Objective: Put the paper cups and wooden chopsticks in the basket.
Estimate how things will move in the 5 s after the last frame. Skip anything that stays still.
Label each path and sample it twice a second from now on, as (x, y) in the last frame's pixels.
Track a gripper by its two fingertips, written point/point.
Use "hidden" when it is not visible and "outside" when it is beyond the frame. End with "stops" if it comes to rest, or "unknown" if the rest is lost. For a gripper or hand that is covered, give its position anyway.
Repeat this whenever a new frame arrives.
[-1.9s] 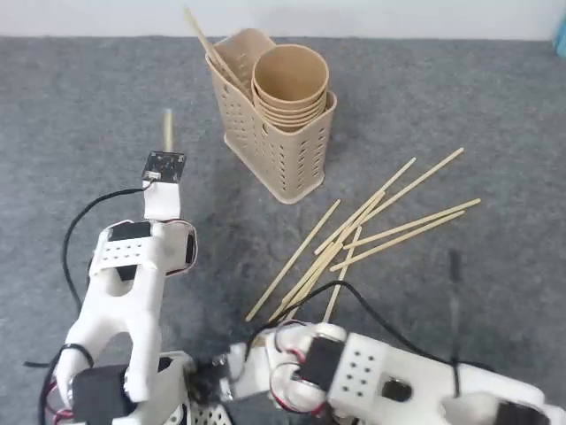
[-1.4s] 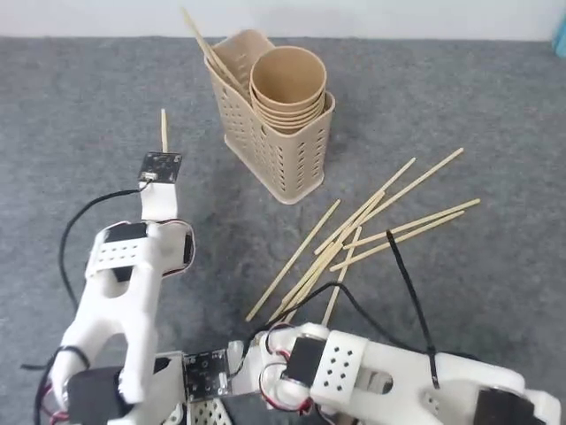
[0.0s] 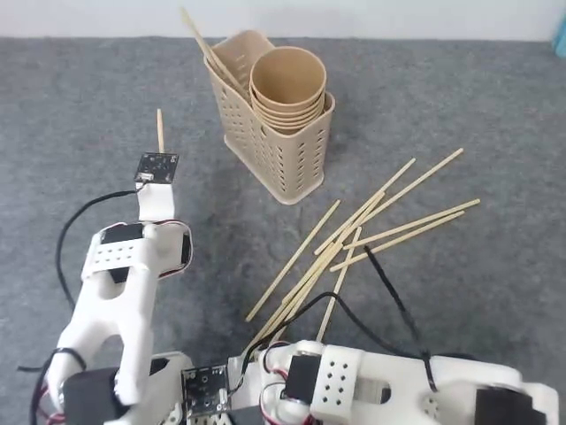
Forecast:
wooden chopstick: (164, 175) (191, 185) (218, 197) (226, 198) (225, 199) (186, 190) (145, 140) (141, 66) (184, 48) (219, 52) (223, 68)
left gripper: (164, 235)/(171, 235) (173, 241)/(180, 243) (185, 248)/(190, 251) (192, 249)/(198, 253) (192, 250)/(198, 253) (169, 242)/(175, 243) (147, 198)/(154, 197) (156, 127)/(167, 122) (187, 52)/(198, 48) (202, 19)/(224, 15) (188, 51)/(237, 42)
right gripper: (245, 396)/(245, 389) (242, 398)/(242, 391) (248, 356)/(250, 349) (279, 307)/(283, 301) (298, 269)/(304, 264) (309, 250)/(316, 245) (313, 238)/(322, 232) stops

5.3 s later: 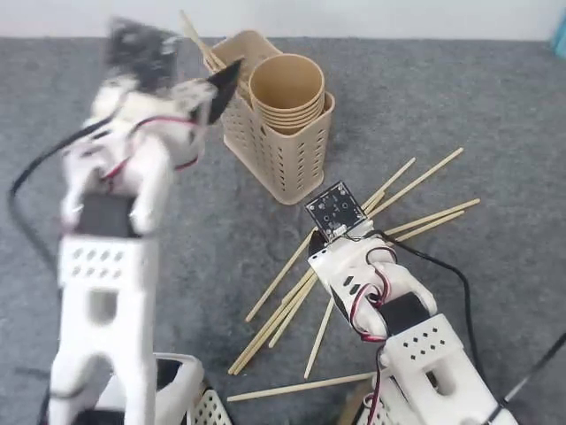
beige perforated basket: (272, 120) (272, 120) (272, 120) (272, 120) (272, 120) (272, 120) (272, 120) (272, 122) (254, 129) (258, 138) (264, 150)
stack of brown paper cups: (287, 98) (287, 98) (287, 98) (287, 98) (287, 98) (287, 98) (287, 98) (289, 105) (279, 113) (287, 120) (296, 127)
wooden chopstick: (226, 78) (226, 78) (226, 78) (226, 78) (226, 78) (226, 78) (226, 78) (228, 81) (213, 111) (232, 152) (234, 160)
wooden chopstick: (223, 67) (223, 67) (223, 67) (223, 67) (223, 67) (223, 67) (223, 67) (224, 71) (204, 107) (251, 163) (227, 165)
wooden chopstick: (232, 80) (232, 80) (232, 80) (232, 80) (232, 80) (232, 80) (232, 80) (232, 81) (209, 109) (221, 157) (226, 157)
left gripper: (180, 71)/(245, 58) (141, 166)/(197, 155) (146, 177)/(196, 151) (149, 184)/(197, 151) stops
right gripper: (312, 235)/(322, 229) (346, 220)/(364, 212) (357, 172)/(378, 170) (341, 135)/(369, 133) (331, 126)/(361, 126) (322, 117)/(353, 119) (313, 108)/(346, 112) (303, 120)/(328, 127) (298, 126)/(316, 129) (314, 123)/(329, 122) (320, 132)/(336, 130)

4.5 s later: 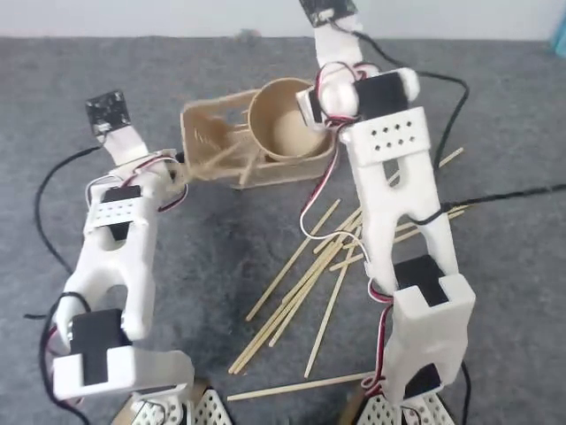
beige perforated basket: (258, 138) (264, 150) (268, 150) stops
stack of brown paper cups: (287, 120) (296, 127) (300, 119) (301, 112) stops
wooden chopstick: (251, 163) (227, 165) (216, 150) (215, 141) stops
wooden chopstick: (221, 157) (226, 157) (225, 147) (223, 141) stops
wooden chopstick: (404, 190) (404, 190) (404, 190) (404, 190) (404, 190) (404, 190) (404, 190) (411, 202) (417, 213) (419, 216) (420, 217)
wooden chopstick: (411, 224) (411, 224) (411, 224) (411, 224) (411, 224) (411, 224) (411, 224) (414, 229) (417, 234) stops
wooden chopstick: (333, 301) (333, 301) (333, 301) (333, 301) (333, 301) (333, 301) (333, 301) (330, 307) (326, 312) stops
right gripper: (314, 123)/(329, 122) (320, 132)/(336, 130) (323, 126)/(342, 125) (341, 123)/(367, 121) (374, 138)/(402, 141) (409, 162)/(434, 171) (422, 174)/(446, 190) (432, 178)/(454, 192) (443, 181)/(462, 194) (454, 178)/(474, 192) (466, 174)/(488, 188)

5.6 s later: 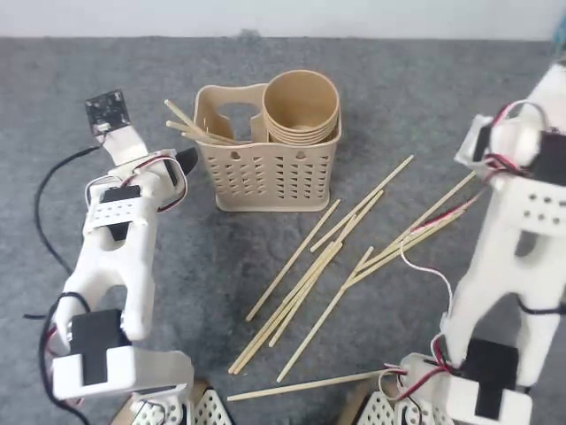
wooden chopstick: (421, 218) (421, 218) (423, 218) (430, 216) (426, 205) (396, 182) (328, 122) (285, 64) (271, 77) (262, 93) (269, 105)
right gripper: (480, 168)/(504, 183) (461, 175)/(482, 190) (447, 182)/(464, 195) (455, 183)/(461, 188) (461, 154)/(468, 159) (424, 124)/(434, 128) (324, 60)/(339, 58) (279, 0)/(291, 0) (266, 0)/(278, 0) (258, 5)/(273, 5) (295, 55)/(317, 53)

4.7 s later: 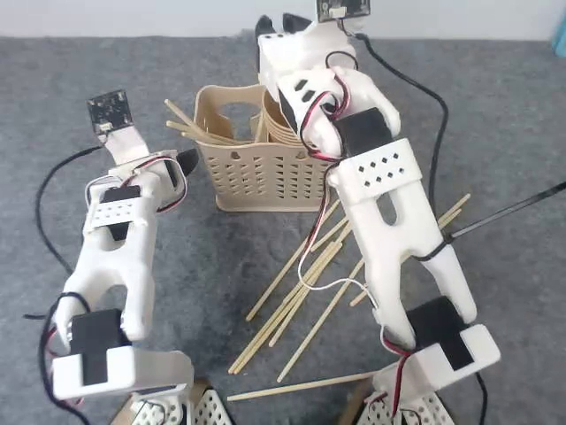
wooden chopstick: (294, 259) (294, 259) (294, 259) (294, 259) (294, 259) (294, 259) (294, 259) (294, 259) (304, 267) stops
left gripper: (149, 184)/(196, 151) (149, 184)/(196, 151) (144, 189)/(185, 162) (137, 196)/(167, 180) (162, 214)/(185, 209) (208, 239)/(229, 244) (254, 264)/(272, 280) (278, 251)/(297, 267) stops
right gripper: (264, 16)/(286, 14) (339, 118)/(362, 117) (395, 204)/(418, 206) (415, 242)/(437, 247) (425, 258)/(447, 264) (429, 259)/(450, 266) (432, 260)/(454, 267) (443, 262)/(463, 270) stops

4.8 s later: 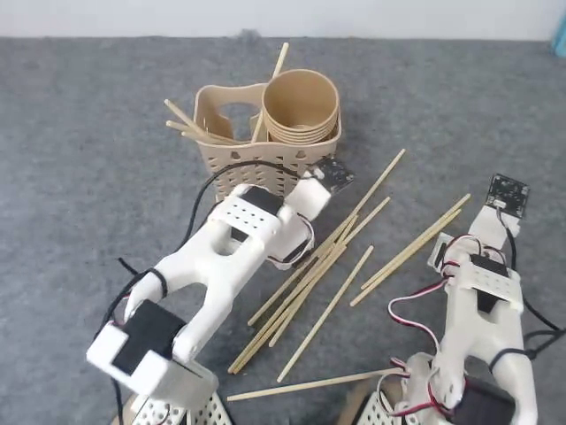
stack of brown paper cups: (301, 112) (301, 112) (301, 112) (301, 112) (301, 112) (301, 112) (301, 111) (301, 110) (300, 107) (300, 99) (304, 121)
wooden chopstick: (232, 149) (232, 149) (232, 149) (232, 149) (232, 149) (232, 149) (232, 148) (232, 147) (232, 145) (232, 136) (235, 159)
wooden chopstick: (215, 141) (215, 141) (215, 141) (215, 141) (215, 141) (215, 141) (215, 140) (215, 140) (215, 138) (214, 130) (219, 159)
wooden chopstick: (223, 140) (223, 140) (223, 140) (223, 140) (223, 140) (223, 140) (223, 139) (223, 139) (223, 137) (224, 129) (230, 154)
wooden chopstick: (268, 104) (268, 104) (268, 104) (268, 104) (268, 104) (268, 104) (268, 104) (268, 103) (267, 100) (265, 93) (269, 112)
wooden chopstick: (337, 250) (337, 250) (337, 250) (337, 250) (337, 250) (337, 250) (336, 244) (335, 238) stops
wooden chopstick: (282, 307) (282, 307) (282, 307) (282, 307) (282, 307) (282, 307) hidden hidden hidden (254, 212) (299, 235)
wooden chopstick: (289, 309) (289, 309) (289, 309) (289, 309) (289, 309) (289, 309) hidden hidden hidden (256, 213) (302, 236)
left gripper: (279, 251)/(300, 267) (284, 257)/(300, 271) (270, 269)/(287, 285) (257, 281)/(275, 299) (260, 293)/(280, 311) (268, 304)/(289, 322) (259, 290)/(272, 301) (247, 270)/(252, 275) (237, 253)/(242, 258) (228, 235)/(233, 240) (243, 258)/(247, 264)

